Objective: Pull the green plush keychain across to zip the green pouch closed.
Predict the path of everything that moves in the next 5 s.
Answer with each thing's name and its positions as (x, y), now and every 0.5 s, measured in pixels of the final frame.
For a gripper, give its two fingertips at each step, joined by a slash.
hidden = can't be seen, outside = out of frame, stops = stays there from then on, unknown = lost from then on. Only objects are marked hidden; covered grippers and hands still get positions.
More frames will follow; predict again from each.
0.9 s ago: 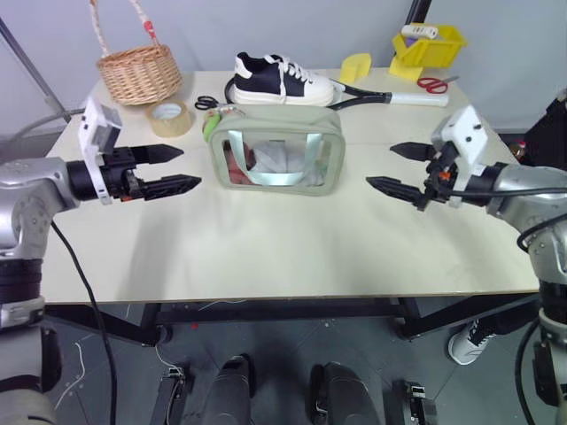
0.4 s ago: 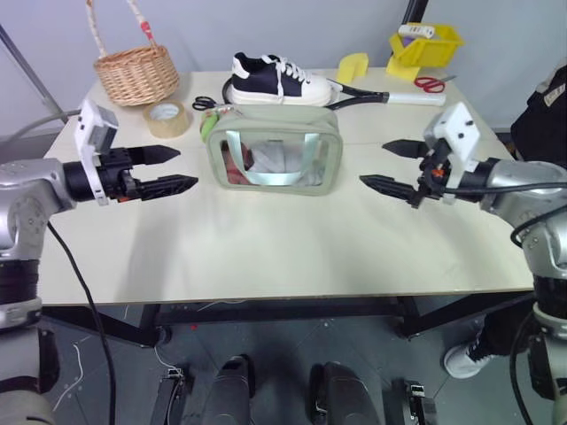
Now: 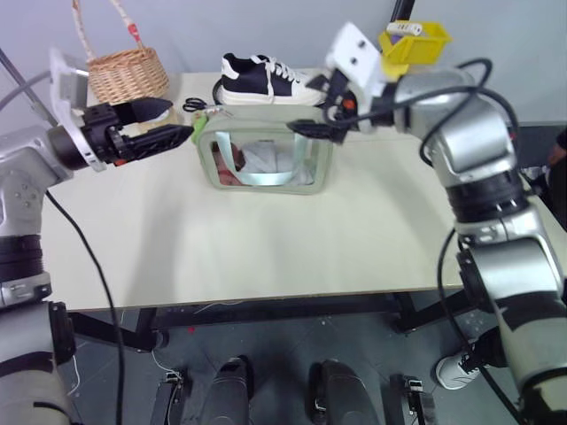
green pouch with clear window: (265, 150) (267, 150) (260, 153) (256, 172) (252, 190) (249, 195) stops
green plush keychain: (199, 127) (202, 125) (190, 115) (182, 146) (174, 176) (170, 178) (169, 173) (170, 172) (168, 169) (160, 163) (217, 161)
left gripper: (194, 129)/(174, 104) (192, 160)/(172, 132) (184, 154)/(162, 125) (185, 154)/(163, 125) (186, 153)/(164, 125) (164, 173)/(142, 148) (164, 183)/(156, 172) (167, 184)/(162, 175) (166, 174)/(155, 165) (159, 163)/(155, 158) (216, 157)/(206, 145)
right gripper: (286, 125)/(305, 85) (263, 144)/(265, 133) (260, 127)/(265, 114) (282, 153)/(288, 126) (304, 180)/(311, 138) (305, 184)/(310, 166) (302, 185)/(308, 175) stops

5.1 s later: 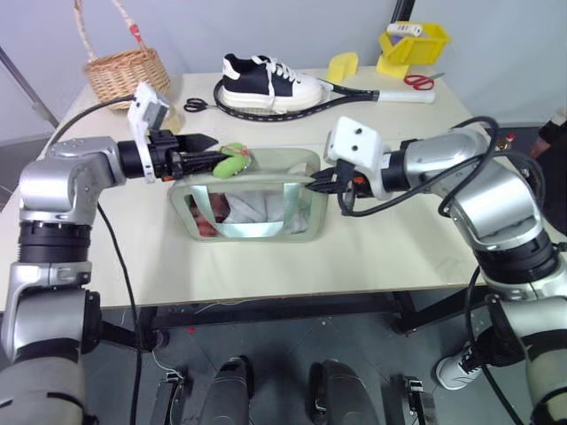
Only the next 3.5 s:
green pouch with clear window: (248, 195) (248, 195) (252, 195) (257, 195) (258, 195) (264, 193) (266, 199) (267, 202)
green plush keychain: (232, 161) (237, 157) (240, 156) (242, 155) (253, 143) (397, 157) (369, 205) (359, 222)
left gripper: (230, 156)/(219, 142) (186, 180)/(169, 155) (192, 185)/(180, 171) (198, 191)/(191, 187) (199, 191)/(193, 187) (202, 192)/(196, 188) stops
right gripper: (304, 187)/(309, 177) (306, 187)/(311, 177) (276, 177)/(284, 149) (246, 166)/(258, 120) (251, 147)/(256, 136) (392, 154)/(397, 147) (363, 205)/(367, 198) (353, 222)/(363, 212)

